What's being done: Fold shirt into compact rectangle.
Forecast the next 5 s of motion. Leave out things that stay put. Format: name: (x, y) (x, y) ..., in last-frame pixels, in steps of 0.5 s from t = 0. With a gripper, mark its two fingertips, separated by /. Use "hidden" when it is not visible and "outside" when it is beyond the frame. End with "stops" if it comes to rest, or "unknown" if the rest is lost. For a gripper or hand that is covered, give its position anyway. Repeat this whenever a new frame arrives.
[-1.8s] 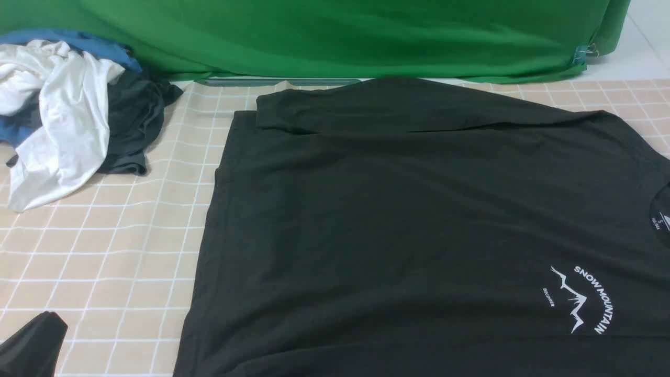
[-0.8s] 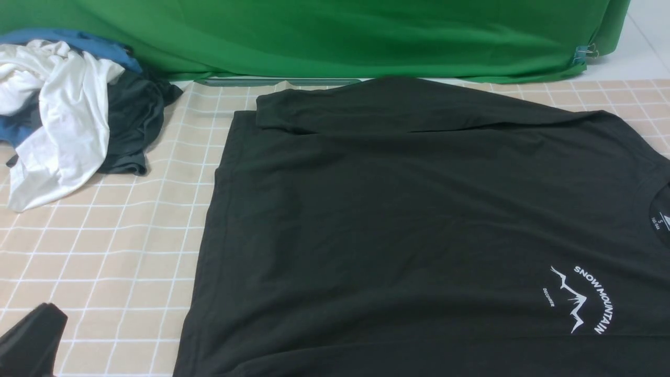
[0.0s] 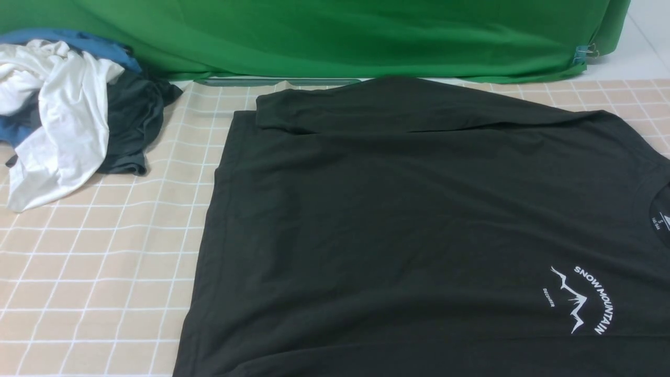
robot's left gripper: outside (57, 243)/(58, 243) (191, 347)/(192, 346) outside outside outside (200, 336)/(203, 336) (197, 194)/(200, 194) (204, 178)/(207, 178) (183, 186)/(207, 186) (207, 353)/(208, 353)
robot's right gripper: outside outside outside (610, 264)/(615, 262) (606, 250)/(616, 246) (604, 236)/(617, 232) (603, 237)/(618, 231) (602, 236)/(618, 232) (602, 237)/(619, 231) (625, 271)/(641, 268) (588, 324)/(618, 320)

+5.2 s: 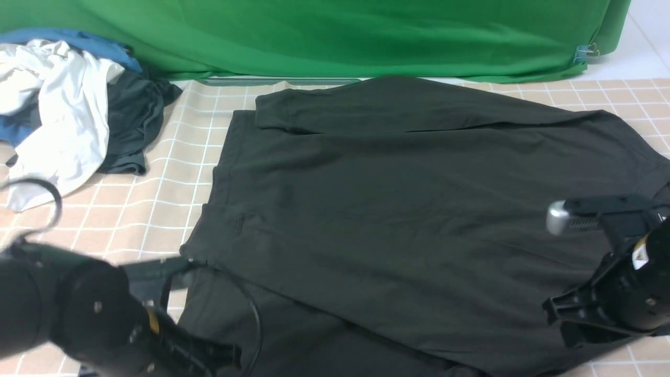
black long-sleeve shirt: (424, 237) (424, 237) (427, 238) (428, 240) (427, 241) (426, 241) (426, 241) (426, 241) (425, 244) (422, 250) (418, 255)
robot's left gripper: outside outside outside outside (191, 154)/(192, 153) (239, 116)/(259, 111) (257, 124)/(285, 118) (281, 115)/(283, 114) (258, 72)/(260, 72) (228, 170)/(231, 170) (212, 178)/(214, 178)
robot's right gripper: (566, 334)/(604, 330) (548, 363)/(599, 363) (587, 369)/(594, 369) outside (643, 363)/(652, 361) (661, 327)/(665, 326) (662, 330)/(666, 329) (664, 333)/(668, 332) (658, 323)/(663, 322) (655, 319)/(661, 317) (652, 314)/(659, 312)

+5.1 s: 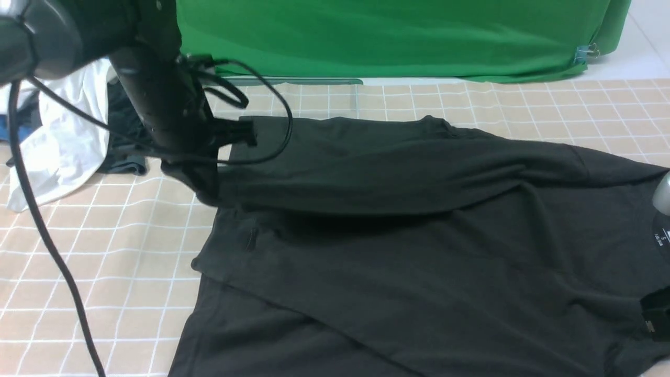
robot's left gripper: (209, 189)/(212, 189) (189, 195)/(214, 194) (238, 153)/(239, 153) (274, 217)/(275, 217) (274, 235)/(275, 235) (274, 235)/(275, 235) (273, 235)/(274, 235) (260, 181)/(261, 181) outside outside outside
robot's right gripper: (650, 310)/(657, 308) outside outside (644, 171)/outside (618, 162)/(649, 177) (640, 155)/(643, 157) (657, 144)/(663, 146) outside outside outside outside

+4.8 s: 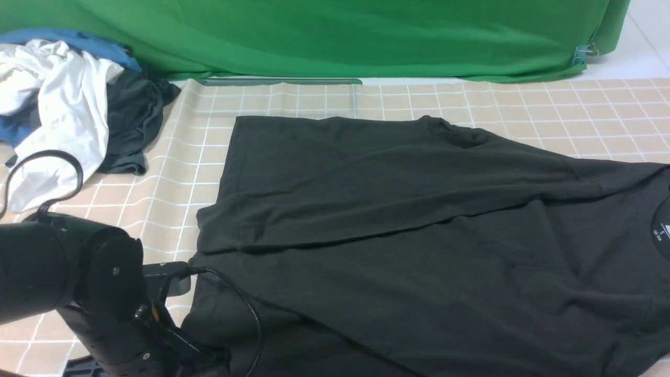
black long-sleeve shirt: (418, 257) (404, 264) (399, 267) (400, 267) (402, 261) (406, 231) (411, 202) (407, 198) stops
robot's left gripper: outside outside outside outside (105, 361)/(109, 361) (120, 229)/(123, 228) (171, 138)/(173, 137) (184, 141)/(186, 140) (185, 141)/(188, 140) stops
robot's right gripper: outside outside outside outside (632, 352)/(637, 352) (626, 230)/(631, 231) (571, 152)/(576, 153) (534, 130)/(565, 134) (429, 204)/(432, 204) (414, 156)/(417, 155) (423, 166)/(425, 166)

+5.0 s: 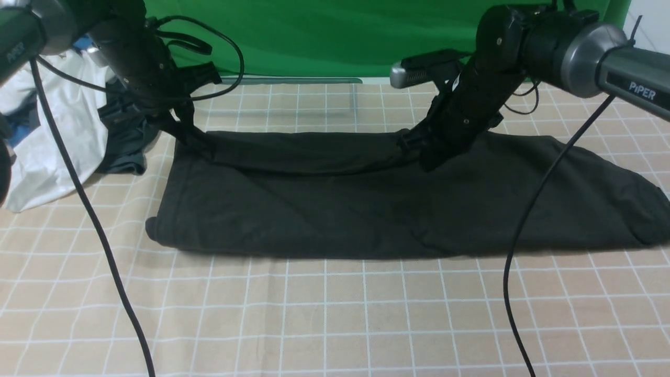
robot's left gripper: (189, 137)/(191, 136) (157, 130)/(179, 123) (272, 183)/(273, 183) (278, 152)/(279, 152) (241, 85)/(242, 85) (170, 180)/(172, 180) (172, 246)/(173, 245) (153, 181)/(154, 180) (158, 137)/(167, 134) (178, 157)/(198, 152) (177, 108)/(178, 108)
robot's right gripper: (423, 166)/(425, 166) (407, 180)/(410, 180) (426, 150)/(429, 149) (430, 156)/(432, 155) (437, 152)/(439, 151) (546, 123)/(549, 123) (550, 133)/(553, 132) (587, 132)/(589, 132) (588, 130)/(591, 130) (586, 122)/(589, 122) (586, 120)/(589, 120)

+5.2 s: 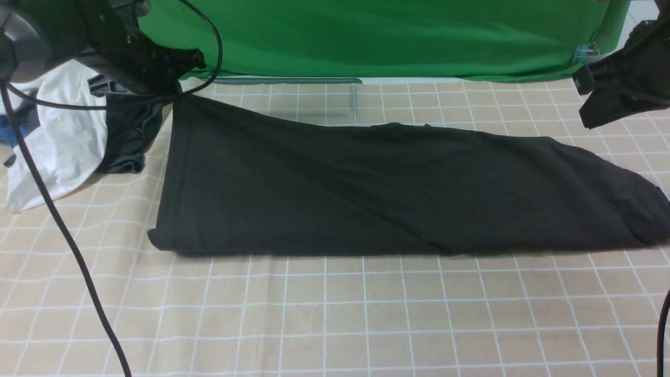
black long-sleeve shirt: (395, 188) (398, 192) (401, 195) (402, 196) (402, 196) (402, 196) (406, 195) (409, 195) (413, 195) (416, 193) (421, 187)
robot's left gripper: (178, 92)/(178, 92) (182, 109)/(183, 109) (264, 144)/(268, 143) (291, 204)/(295, 204) (292, 203)/(295, 203) (292, 204)/(295, 203) (292, 203)/(296, 203) (288, 203)/(292, 203) (273, 165)/(277, 165) (233, 187)/(238, 187) (205, 164)/(210, 164)
robot's right gripper: (585, 118)/(588, 118) (604, 117)/(611, 117) (646, 140)/outside (622, 176)/(660, 182) (642, 164)/(645, 165) (627, 185)/(661, 190) (650, 179)/(657, 179) (660, 179)/outside (640, 213)/outside (650, 212)/(658, 213) (614, 101)/(623, 102)

